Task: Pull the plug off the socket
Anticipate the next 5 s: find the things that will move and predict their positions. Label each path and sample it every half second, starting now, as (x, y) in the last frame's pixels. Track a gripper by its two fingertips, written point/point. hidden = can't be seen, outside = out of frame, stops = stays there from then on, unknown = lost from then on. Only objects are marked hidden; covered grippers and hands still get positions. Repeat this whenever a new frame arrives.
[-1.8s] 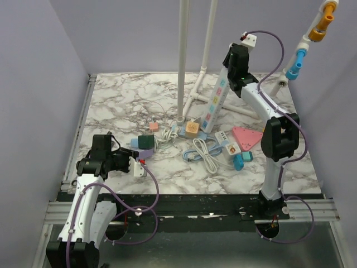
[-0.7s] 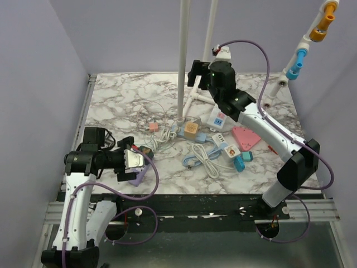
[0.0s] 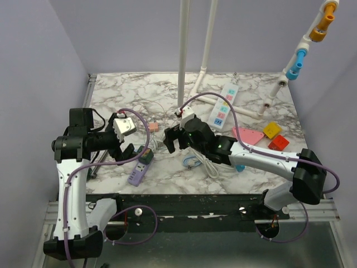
robot's left gripper: (128, 133)/(138, 154) (120, 130)/(135, 145) (120, 130)/(136, 142) (113, 119)/(130, 128) (111, 116)/(128, 125) (111, 117)/(127, 126) (110, 120)/(126, 129) (111, 119)/(126, 129) (111, 121)/(125, 131) (113, 125)/(125, 135) (110, 136)/(122, 145)
robot's right gripper: (165, 140)/(182, 130) (165, 131)/(182, 125) (155, 137)/(171, 128) (147, 162)/(160, 148) (144, 161)/(156, 146) (143, 160)/(155, 145) (140, 159)/(152, 143) (135, 159)/(147, 145) (132, 156)/(141, 147) (132, 157)/(142, 148) (131, 151)/(142, 142)

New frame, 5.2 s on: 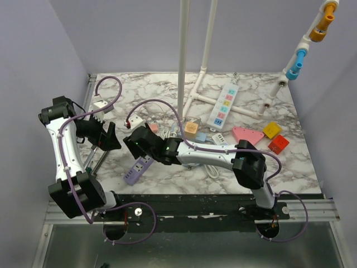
dark green cube socket: hidden hidden hidden (160, 151) (156, 151) (152, 151) (154, 151) (157, 152) (169, 164) (169, 162) (165, 160)
light blue plug: hidden hidden (145, 145) (147, 147) (143, 148) (138, 150) (141, 151) (144, 152) (156, 162) (157, 160) (153, 158)
robot's left gripper: (109, 137)/(121, 146) (109, 132)/(121, 146) (128, 133)/(134, 157) (140, 136)/(143, 162) (143, 135)/(144, 159) (144, 146)/(144, 155) (145, 148)/(145, 157) (147, 149)/(147, 158) (137, 144)/(137, 145) (141, 134)/(142, 159) (148, 138)/(147, 164)
robot's right gripper: (131, 148)/(143, 139) (136, 140)/(147, 130) (148, 154)/(156, 139) (151, 156)/(157, 140) (143, 153)/(148, 137) (141, 155)/(146, 139) (144, 158)/(149, 141) (147, 159)/(152, 142) (164, 171)/(167, 154) (161, 168)/(165, 152) (154, 167)/(158, 151)

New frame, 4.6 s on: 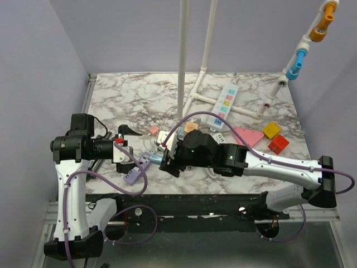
dark green cube socket: (168, 161) (164, 160) (160, 158) (156, 157) (157, 153) (157, 150) (159, 150) (157, 151) (159, 150) (166, 148) (175, 146)
light blue plug: (156, 159) (152, 158) (149, 157) (145, 156) (145, 154) (144, 151) (144, 151) (144, 151) (144, 148) (137, 138) (125, 124)
robot's left gripper: (143, 135)/(143, 162) (149, 140)/(148, 166) (150, 151)/(149, 160) (149, 154)/(148, 161) (149, 153)/(149, 160) (150, 147)/(149, 155) (150, 148)/(149, 155) (149, 148)/(148, 156) (148, 149)/(148, 156) (137, 132)/(138, 138) (119, 123)/(122, 128)
robot's right gripper: (160, 168)/(164, 151) (152, 167)/(156, 150) (147, 163)/(151, 146) (147, 165)/(150, 148) (147, 166)/(151, 146) (149, 166)/(155, 140) (155, 167)/(161, 141) (151, 167)/(155, 141) (153, 160)/(156, 142) (170, 157)/(174, 140) (161, 136)/(169, 123)

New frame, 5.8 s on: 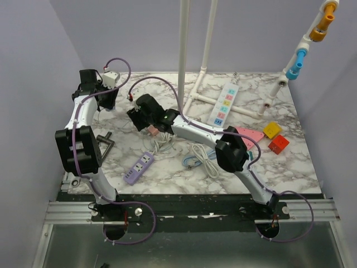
purple power strip: (139, 168) (138, 169) (137, 170) (136, 171) (135, 172) (134, 172) (133, 173) (132, 174) (130, 175) stops
small white cord bundle: (160, 143) (159, 143) (158, 144) (157, 144) (156, 145) (155, 145) (154, 146) (153, 146) (153, 146) stops
long white cord bundle: (205, 161) (205, 162) (206, 163) (206, 164) (206, 165) (206, 166) (207, 167) (207, 168) (207, 169) stops
light blue cord bundle: (201, 157) (201, 158) (201, 159) (201, 161) (201, 162) (201, 163) (201, 164) (201, 165) (201, 166) stops
robot's left gripper: (105, 101)/(114, 104) (103, 100)/(119, 107) (104, 101)/(121, 113) (132, 125)/(144, 139) (156, 126)/(164, 143) (161, 126)/(170, 143) (163, 126)/(172, 141) (161, 128)/(170, 145) (157, 137)/(165, 154) (157, 135)/(165, 152) (157, 136)/(166, 151)
robot's right gripper: (134, 124)/(144, 116) (129, 131)/(139, 124) (126, 133)/(141, 122) (160, 124)/(180, 116) (189, 127)/(208, 124) (183, 130)/(201, 128) (182, 128)/(197, 128) (180, 130)/(195, 130) (175, 138)/(190, 138) (174, 138)/(192, 138) (191, 126)/(209, 128)

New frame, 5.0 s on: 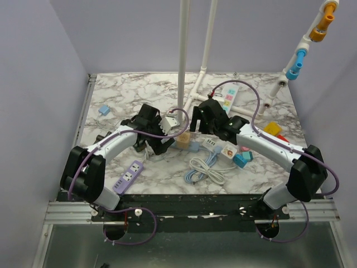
purple power strip: (128, 177) (128, 173) (129, 169) (129, 164) (129, 160) (129, 156) (129, 152) (129, 148) (129, 144) (131, 140) (135, 137)
tan cube adapter: (183, 140) (183, 141) (182, 142) (182, 142) (182, 143) (181, 144) (181, 144) (181, 145) (180, 146) (181, 147) (183, 149)
light blue power strip: (184, 145) (183, 145) (182, 145) (180, 145) (179, 145) (178, 145) stops
small white cord bundle: (151, 147) (151, 146) (151, 145) (151, 144) (152, 143) (152, 142) (152, 141) (152, 140) (153, 139) (154, 138) (156, 136)
robot's left gripper: (157, 136)/(166, 151) (160, 142)/(162, 145) (161, 134)/(161, 135) (159, 137)/(160, 138) (158, 134)/(159, 136) (160, 135)/(160, 136) (160, 137)/(160, 138) (160, 137)/(160, 139) (159, 142)/(159, 144) (159, 148)/(159, 149) (162, 148)/(161, 149)
robot's right gripper: (191, 126)/(209, 128) (194, 128)/(212, 129) (192, 133)/(209, 132) (188, 134)/(203, 133) (186, 127)/(200, 125) (185, 127)/(195, 124) (187, 122)/(192, 117) (184, 128)/(186, 124) (183, 125)/(183, 122) (176, 125)/(174, 120) (172, 142)/(171, 133)

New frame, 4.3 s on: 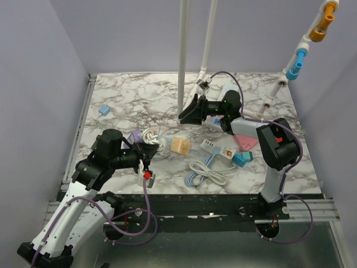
purple power strip: (129, 141) (133, 139) (137, 136) (139, 133) (142, 130) (142, 127) (143, 128) (139, 139) (134, 155) (136, 155) (137, 155)
light blue power strip: (173, 144) (175, 145) (177, 145) (178, 146) (178, 147) (177, 154) (174, 152) (171, 152) (168, 154) (166, 151) (165, 149)
small white cord bundle: (153, 138) (155, 137) (158, 135) (160, 135) (161, 133) (159, 129) (154, 127) hidden hidden hidden hidden
long white cord bundle: (209, 173) (209, 174) (210, 176) (211, 176) (211, 177) (215, 181) (215, 181) hidden hidden hidden hidden
light blue cord bundle: (201, 170) (201, 172) (202, 173) (202, 173) (202, 174) (206, 180) stops
robot's left gripper: (158, 149)/(158, 150) (161, 148)/(161, 150) (163, 148)/(163, 149) (165, 148)/(164, 149) (166, 146)/(165, 147) (165, 140)/(165, 141) (162, 137)/(162, 138) (156, 130)/(156, 132) stops
robot's right gripper: (180, 122)/(178, 117) (168, 130)/(167, 121) (177, 146)/(176, 137) (175, 145)/(173, 133) (172, 146)/(170, 138) (171, 142)/(171, 142) (176, 133)/(183, 117) (170, 149)/(184, 130) (161, 157)/(176, 140) (153, 156)/(168, 138) (153, 147)/(159, 141)

